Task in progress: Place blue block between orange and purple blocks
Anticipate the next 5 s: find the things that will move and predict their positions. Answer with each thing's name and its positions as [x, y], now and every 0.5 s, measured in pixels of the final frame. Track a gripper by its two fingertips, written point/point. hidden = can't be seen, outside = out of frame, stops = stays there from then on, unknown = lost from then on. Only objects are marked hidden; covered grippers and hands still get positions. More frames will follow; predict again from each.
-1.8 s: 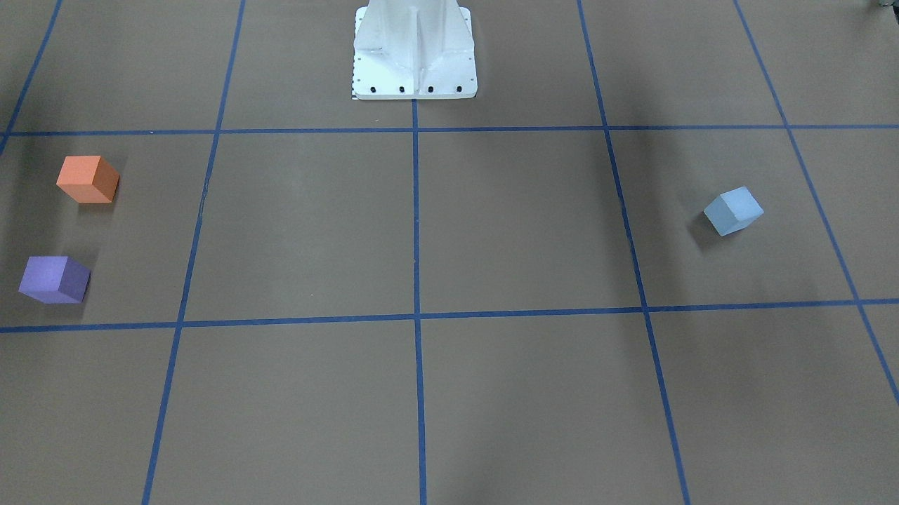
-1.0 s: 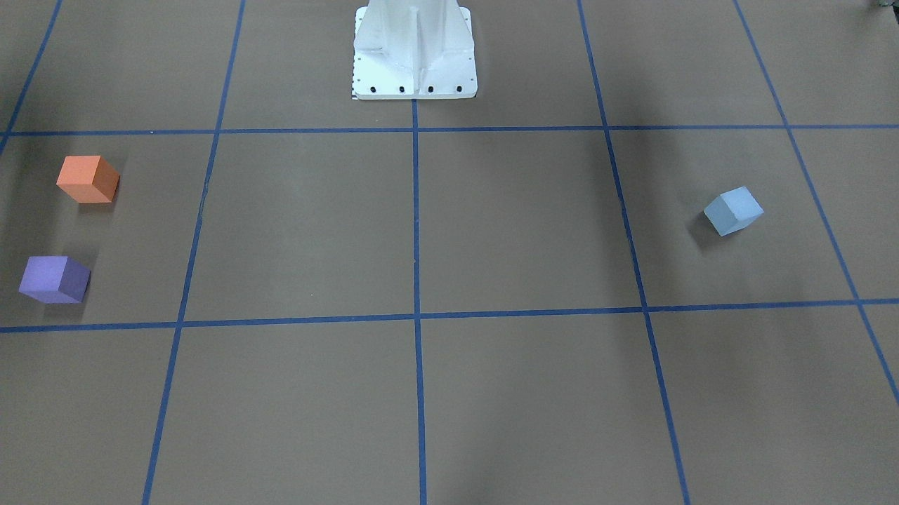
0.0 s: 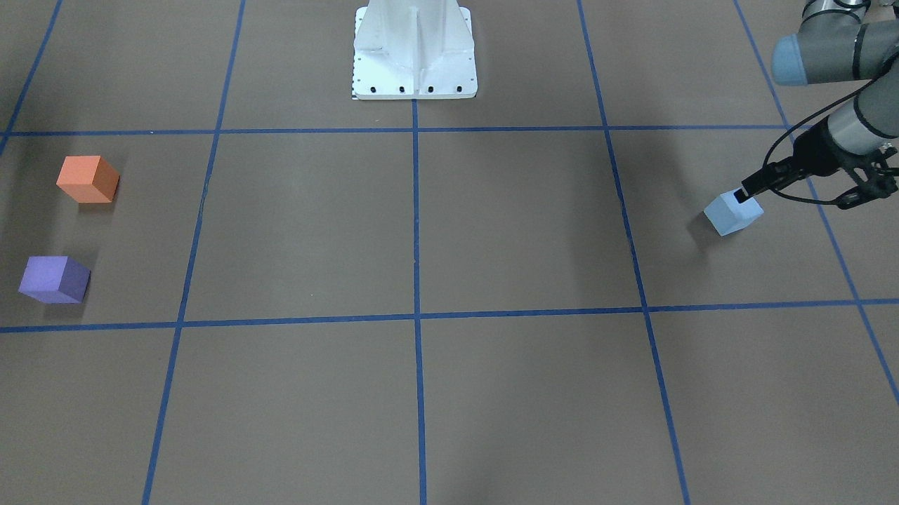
light blue block: [733, 210] [733, 210] [733, 210] [733, 210] [733, 210] [710, 214] [617, 215] [488, 213] [359, 211] [334, 211] [333, 212]
robot's left gripper: [772, 187]/[736, 198] [753, 190]/[715, 203] [755, 193]/[716, 205] [749, 199]/[709, 209] [741, 203]/[703, 213] [721, 208]/[695, 214] [595, 203]/[567, 203] [426, 185]/[396, 184] [356, 205]/[327, 205] [354, 207]/[314, 206] [360, 199]/[308, 197]

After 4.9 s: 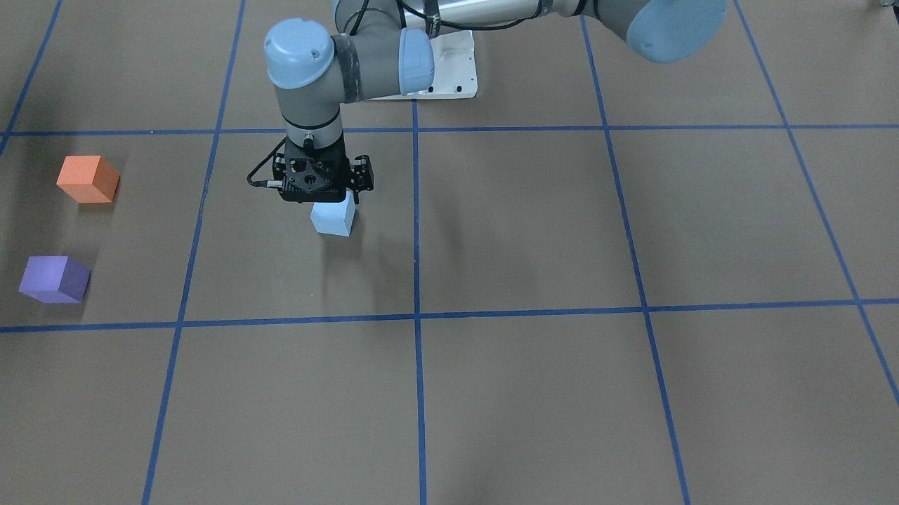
light blue block: [333, 212] [333, 212] [333, 212] [333, 212] [333, 212] [333, 212] [333, 212] [333, 212] [301, 211] [267, 209] [233, 208]
robot's left gripper: [356, 201]/[305, 199] [457, 188]/[402, 188] [566, 181]/[514, 182] [581, 181]/[530, 183] stops
robot's right gripper: outside outside [197, 216]/[146, 220] [309, 225]/[260, 228] [336, 217]/[288, 218] [348, 212]/[301, 214] [353, 209]/[306, 211] [354, 214]/[308, 214] [360, 222]/[318, 222] [354, 222]/[325, 222] [276, 216]/[245, 216]

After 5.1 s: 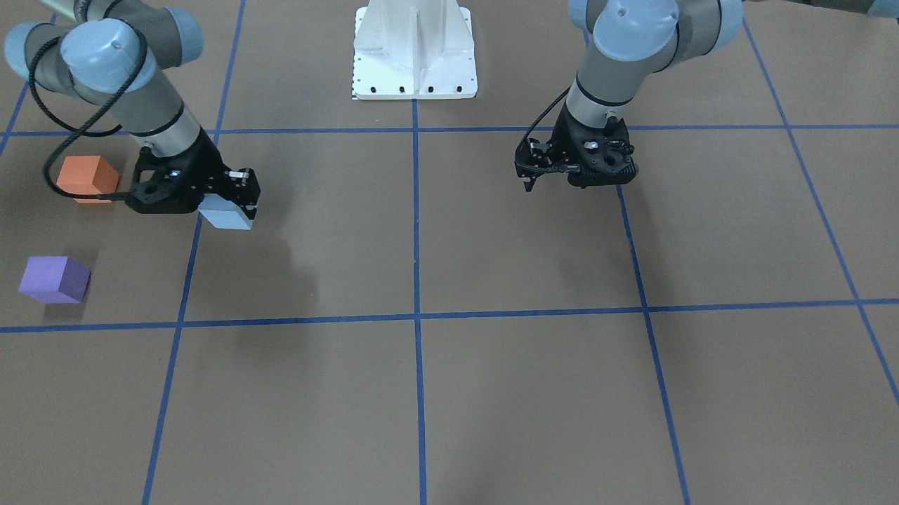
light blue block: [228, 208] [109, 208] [81, 213] [65, 219] [63, 225] [70, 230] [75, 230] stops
robot's left gripper: [579, 185]/[529, 188] [579, 185]/[529, 188] [578, 185]/[528, 187] [577, 183]/[527, 186] [576, 182]/[526, 185] [575, 181]/[525, 185] [575, 181]/[525, 185] [575, 181]/[525, 185] [574, 181]/[524, 185] [592, 180]/[541, 183] [724, 192]/[667, 188]
robot's right gripper: [256, 217]/[225, 216] [138, 215]/[103, 216] [88, 220]/[54, 219] [82, 226]/[49, 225] [83, 234]/[52, 233] [92, 239]/[61, 239] [97, 239]/[66, 239] [105, 236]/[55, 236] [88, 216]/[37, 217] [27, 203]/outside outside

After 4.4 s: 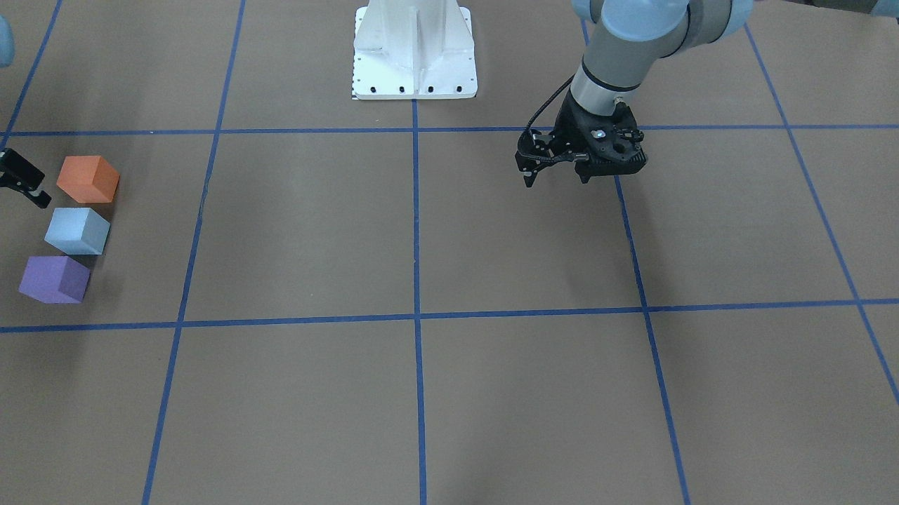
robot's left gripper: [580, 180]/[530, 183] [678, 186]/[623, 185] [865, 201]/[804, 191] outside/[890, 193] outside outside outside stops
robot's right gripper: [47, 204]/outside outside outside outside outside outside outside outside outside stops

